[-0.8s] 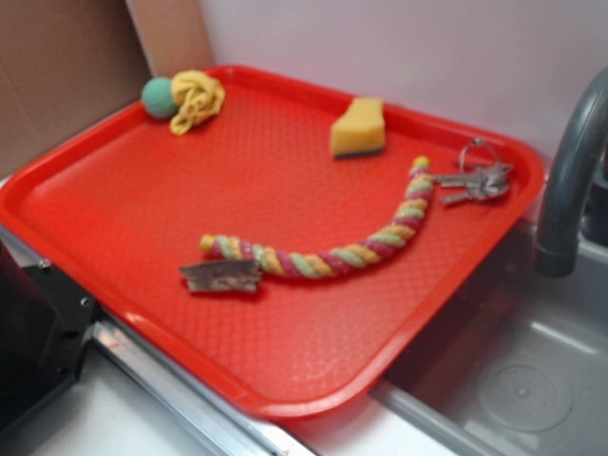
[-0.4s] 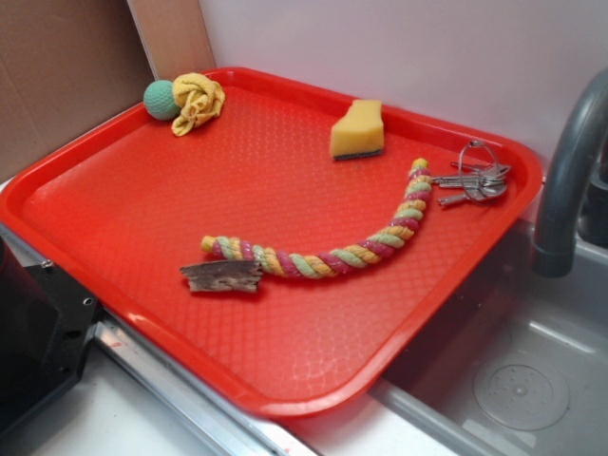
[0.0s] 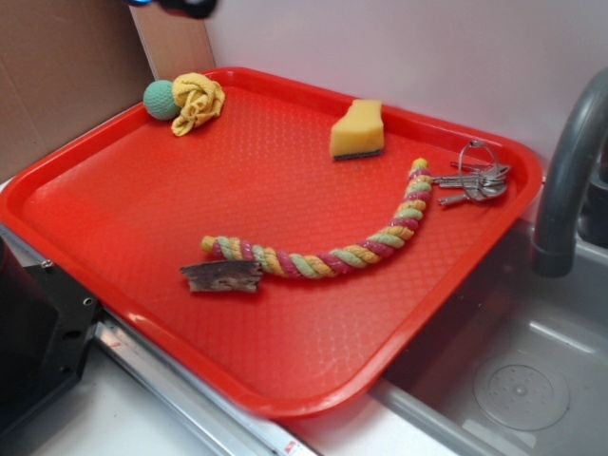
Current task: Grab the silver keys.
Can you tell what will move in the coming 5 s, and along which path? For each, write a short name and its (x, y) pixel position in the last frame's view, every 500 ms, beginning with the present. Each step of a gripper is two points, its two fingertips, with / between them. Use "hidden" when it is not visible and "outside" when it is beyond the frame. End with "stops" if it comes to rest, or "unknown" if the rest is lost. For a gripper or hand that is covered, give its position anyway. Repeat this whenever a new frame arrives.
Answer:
silver keys on a wire ring: (475, 180) (475, 180) (475, 180) (475, 180) (474, 182) (472, 186) (471, 187) (468, 188) (460, 185) (356, 139) (211, 13)
multicolored twisted rope: (346, 251) (346, 251) (346, 251) (346, 251) (346, 251) (346, 251) (346, 251) (345, 251) (343, 251) (331, 247) (328, 246)
black robot gripper: (143, 4)/(190, 15) (209, 39)/(253, 42) (276, 73)/(317, 68) (382, 109)/(426, 106) (458, 143)/(506, 152) (453, 162)/(503, 177) (452, 170)/(503, 189) (449, 177)/(495, 197) (436, 178)/(459, 189) (327, 85)/(342, 91) outside

